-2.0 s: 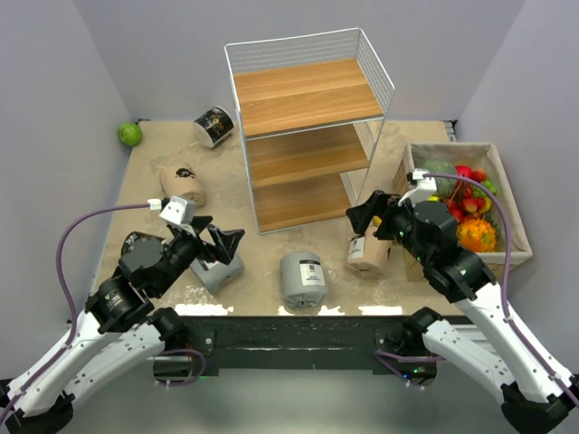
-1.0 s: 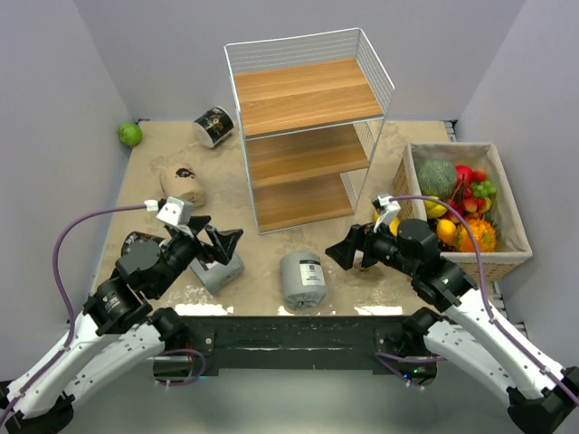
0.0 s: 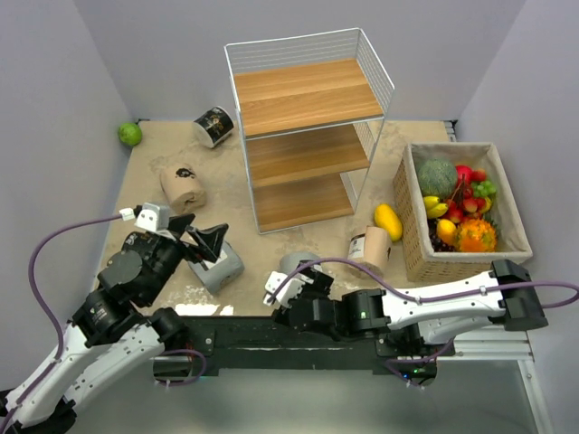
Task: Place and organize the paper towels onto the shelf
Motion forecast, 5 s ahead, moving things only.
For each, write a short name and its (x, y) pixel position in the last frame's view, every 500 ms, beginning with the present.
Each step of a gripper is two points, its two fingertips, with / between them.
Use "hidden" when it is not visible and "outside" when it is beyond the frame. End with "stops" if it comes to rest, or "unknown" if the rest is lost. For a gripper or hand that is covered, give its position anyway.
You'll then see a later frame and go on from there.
gray wrapped paper roll: (303, 280) (303, 280) (303, 280) (303, 279) (300, 272) (297, 270) (297, 269) (299, 269) (299, 269) (300, 269) (309, 244)
robot's right gripper: (289, 303)/(304, 273) (296, 303)/(302, 274) (303, 300)/(307, 273) (300, 289)/(303, 269) (298, 277)/(303, 264) (303, 269)/(316, 254) (276, 272)/(288, 256) (276, 278)/(287, 265) (278, 276)/(288, 265) (282, 274)/(288, 267) (295, 262)/(301, 254)

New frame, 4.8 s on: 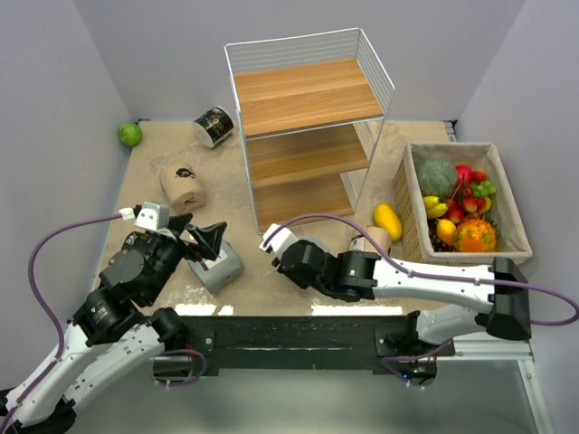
gray wrapped paper roll: (308, 260) (313, 209) (324, 157) (342, 107) (344, 87) (343, 76) (340, 67) (337, 60) stops
robot's left gripper: (192, 213)/(225, 221) (191, 213)/(224, 221) (191, 213)/(223, 221) (189, 214)/(222, 221) (189, 214)/(221, 221) (189, 214)/(221, 221) (189, 214)/(221, 221) (190, 213)/(223, 221) (193, 213)/(225, 221) (187, 242)/(219, 234) (188, 258)/(219, 245)
robot's right gripper: (291, 267)/(296, 260) (295, 227)/(301, 218) (308, 168)/(316, 158) (322, 113)/(332, 104) (325, 93)/(334, 84) (321, 84)/(332, 73) (319, 70)/(341, 50) (336, 107)/(363, 88) (349, 197)/(374, 185) (305, 235)/(321, 224) (303, 234)/(320, 222)

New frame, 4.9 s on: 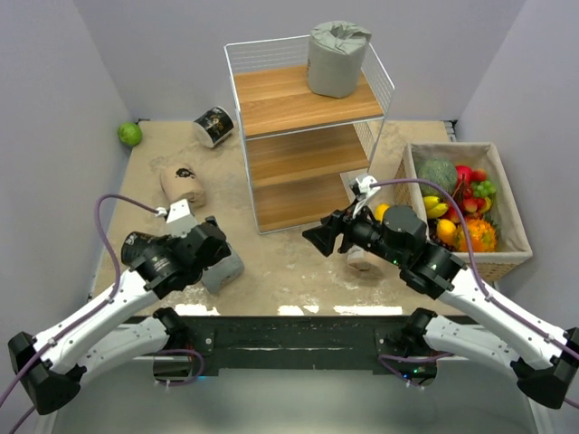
gray wrapped paper roll: (216, 268) (233, 265) (251, 263) (261, 264) (260, 263) (256, 263) (254, 263) (252, 264) (255, 259) (283, 230) (320, 192)
robot's left gripper: (189, 255)/(220, 242) (194, 264)/(223, 251) (230, 259)/(253, 256) (235, 254)/(260, 251) (201, 220)/(235, 217) (183, 220)/(219, 218) stops
robot's right gripper: (304, 232)/(320, 220) (302, 241)/(318, 227) (293, 244)/(308, 234) (283, 251)/(297, 246) (274, 260)/(288, 254) (264, 266)/(276, 258) (259, 270)/(270, 263) (255, 272)/(263, 265) (256, 268)/(260, 265) (288, 250)/(295, 244) (321, 209)/(330, 200)

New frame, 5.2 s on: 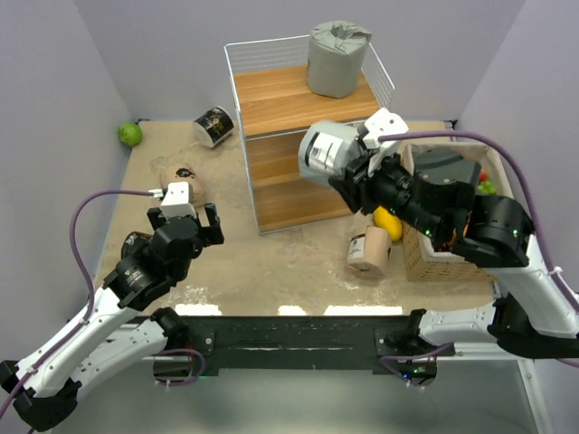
gray wrapped paper roll: (332, 155) (315, 110) (299, 88) (293, 85) (284, 79) (275, 73) (269, 70) stops
robot's right gripper: (332, 176)/(343, 166) (312, 123)/(325, 110) (285, 116)/(296, 102) (276, 103)/(294, 82) (257, 88)/(281, 60) (282, 106)/(311, 79) (330, 182)/(358, 166) (356, 228)/(385, 225) (355, 239)/(379, 241) (356, 239)/(384, 242) (357, 242)/(385, 245)

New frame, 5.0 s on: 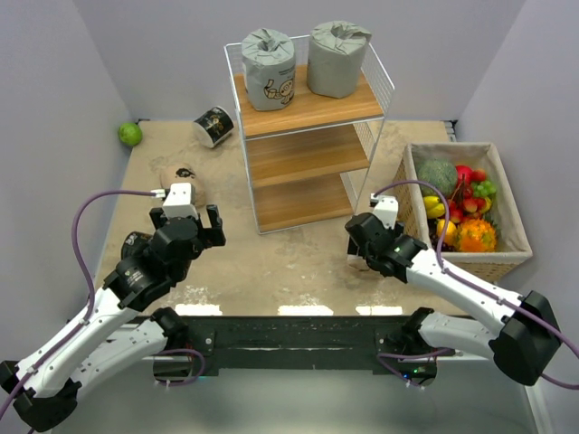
tan wrapped paper roll: (369, 252) (351, 250) (351, 248) (351, 248) (351, 248) (355, 241) (356, 240) (357, 237) (332, 238) hidden (324, 251)
robot's right gripper: (358, 242)/(384, 245) (319, 257)/(337, 248) (302, 260)/(319, 241) (338, 257)/(345, 234) (340, 264)/(344, 241) (347, 254)/(353, 234) (354, 257)/(361, 237) (353, 245)/(359, 232) (345, 245)/(350, 236) (307, 258)/(317, 248) (326, 249)/(340, 246)

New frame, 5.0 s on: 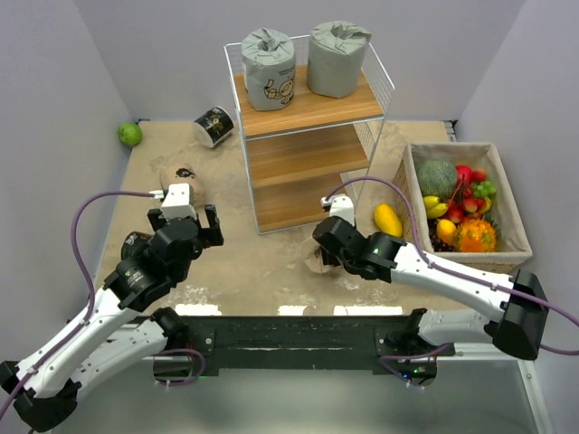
tan wrapped paper roll: (324, 250) (331, 258) (331, 258) (331, 258) (328, 252) (324, 201) (324, 176) (326, 161) (326, 149) (323, 146) (321, 143)
robot's right gripper: (326, 249)/(340, 246) (332, 242)/(355, 243) (343, 241)/(365, 243) (339, 250)/(353, 251) (339, 244)/(348, 245) (341, 193)/(349, 195) (339, 170)/(348, 174) (341, 149)/(350, 154) (340, 138)/(353, 149) (334, 142)/(347, 149) (308, 187)/(323, 184)

